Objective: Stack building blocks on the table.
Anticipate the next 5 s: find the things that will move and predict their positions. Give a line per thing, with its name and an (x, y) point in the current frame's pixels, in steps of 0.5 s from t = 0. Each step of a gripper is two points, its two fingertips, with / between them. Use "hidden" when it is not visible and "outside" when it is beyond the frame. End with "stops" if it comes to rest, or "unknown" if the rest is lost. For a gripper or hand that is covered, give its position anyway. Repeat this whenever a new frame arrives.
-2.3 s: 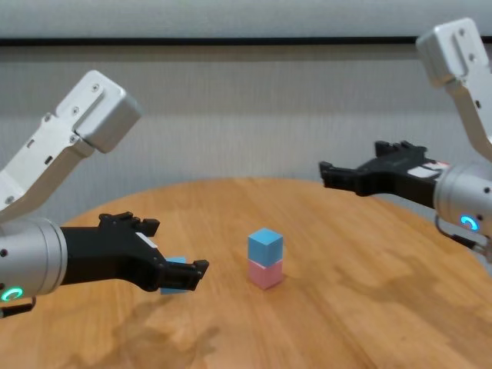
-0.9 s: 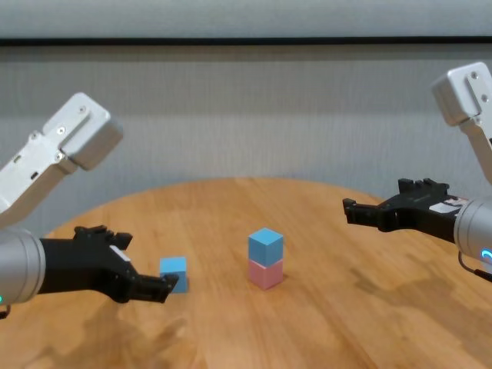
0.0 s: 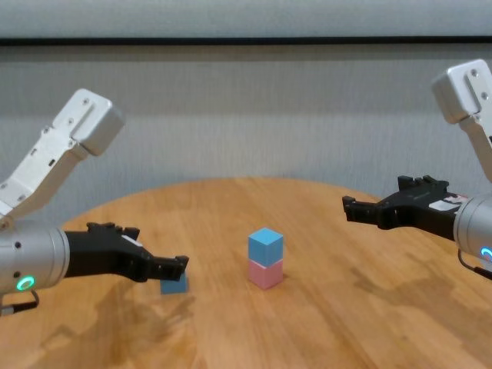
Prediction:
blue cube: (174, 275) (174, 275) (174, 275) (174, 275) (174, 275) (174, 275) (174, 275) (175, 275) (170, 264) (177, 220) (211, 190)
robot's left gripper: (136, 228)/(181, 255) (144, 241)/(189, 267) (150, 248)/(195, 273) (154, 251)/(198, 275) (159, 252)/(202, 277) (160, 253)/(203, 276) (165, 256)/(199, 274) (169, 257)/(194, 271) (164, 242)/(189, 256) (171, 199)/(196, 215) (211, 171)/(236, 188)

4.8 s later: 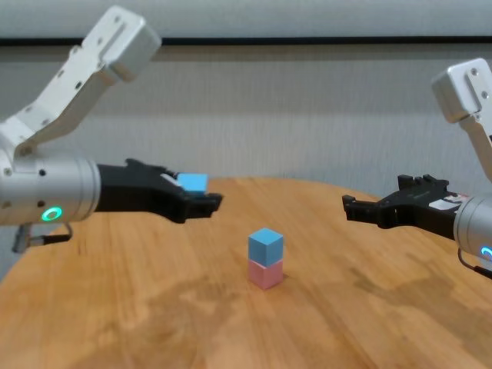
blue cube: (192, 192) (238, 187) (256, 194) (270, 203) (271, 205) (274, 207) (273, 212) (272, 215) (270, 216) (269, 218) (269, 221)
robot's left gripper: (193, 178)/(218, 194) (235, 169)/(260, 186) (258, 175)/(283, 193) (264, 184)/(290, 201) (264, 187)/(290, 202) (267, 190)/(294, 203) (267, 195)/(294, 208) (265, 199)/(291, 211) (263, 199)/(289, 211) (263, 202)/(289, 214) (263, 205)/(289, 218)

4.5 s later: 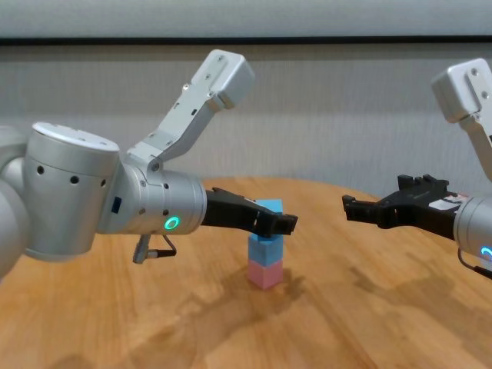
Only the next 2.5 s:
robot's left gripper: (263, 202)/(289, 214) (263, 205)/(289, 218) (261, 206)/(289, 218) (254, 197)/(293, 215) (233, 165)/(281, 185) (185, 130)/(234, 152)

